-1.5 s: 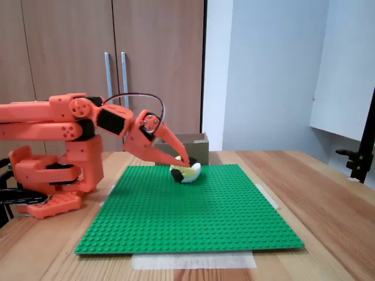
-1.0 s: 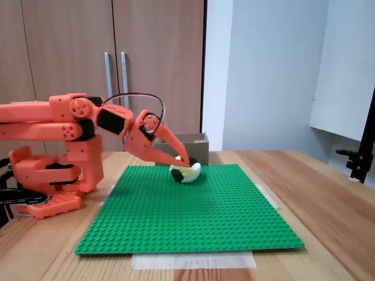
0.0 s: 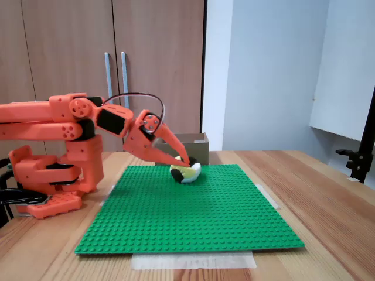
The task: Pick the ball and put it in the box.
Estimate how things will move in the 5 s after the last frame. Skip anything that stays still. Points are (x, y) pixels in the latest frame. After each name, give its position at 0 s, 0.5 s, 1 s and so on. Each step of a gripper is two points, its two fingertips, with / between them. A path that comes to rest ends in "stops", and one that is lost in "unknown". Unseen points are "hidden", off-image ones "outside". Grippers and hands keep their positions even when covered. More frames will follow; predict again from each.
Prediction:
gripper: (186, 179)/(186, 179) (186, 179)/(186, 179) (186, 179)/(186, 179) (186, 179)/(186, 179) (186, 179)/(186, 179) (187, 178)/(187, 178) (190, 170)/(190, 170) (196, 156)/(196, 156) (200, 143)/(200, 143) (200, 131)/(200, 131) (192, 134)/(192, 134)

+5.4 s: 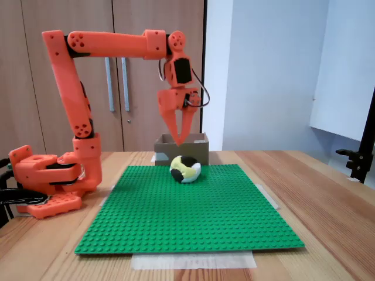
yellow, black and white ball: (185, 169) (185, 169) (185, 169) (185, 169) (185, 170) (185, 170) (186, 170) (186, 169) (186, 169) (184, 163) (191, 146)
gripper: (185, 145)/(185, 145) (180, 155)/(198, 151) (175, 163)/(203, 158) (176, 167)/(202, 162) (176, 172)/(198, 167) (180, 172)/(199, 167) (181, 172)/(197, 168) (182, 171)/(189, 168) (181, 170)/(183, 169) (186, 162)/(187, 162) (196, 145)/(197, 144)

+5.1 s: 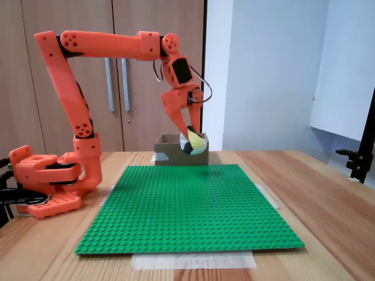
yellow, black and white ball: (193, 142) (192, 116) (182, 105) (178, 109) (179, 123) (179, 134) (179, 144) (179, 149) stops
gripper: (196, 139)/(197, 138) (195, 113)/(196, 112) (182, 102)/(182, 101) (179, 102)/(180, 101) (181, 118)/(182, 118) (182, 126)/(183, 125) (182, 129)/(187, 125) (185, 112)/(186, 111) (187, 106)/(188, 105) (190, 107)/(190, 107) (186, 126)/(186, 126)

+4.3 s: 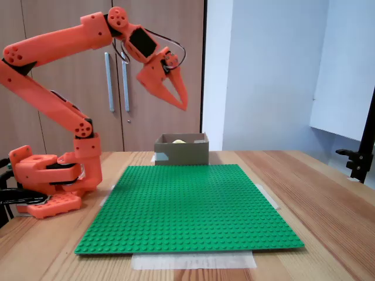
gripper: (190, 105)/(190, 105) (187, 117)/(187, 117) (184, 143)/(184, 143) (180, 160)/(180, 160) (176, 174)/(176, 174) (176, 185)/(176, 185) stops

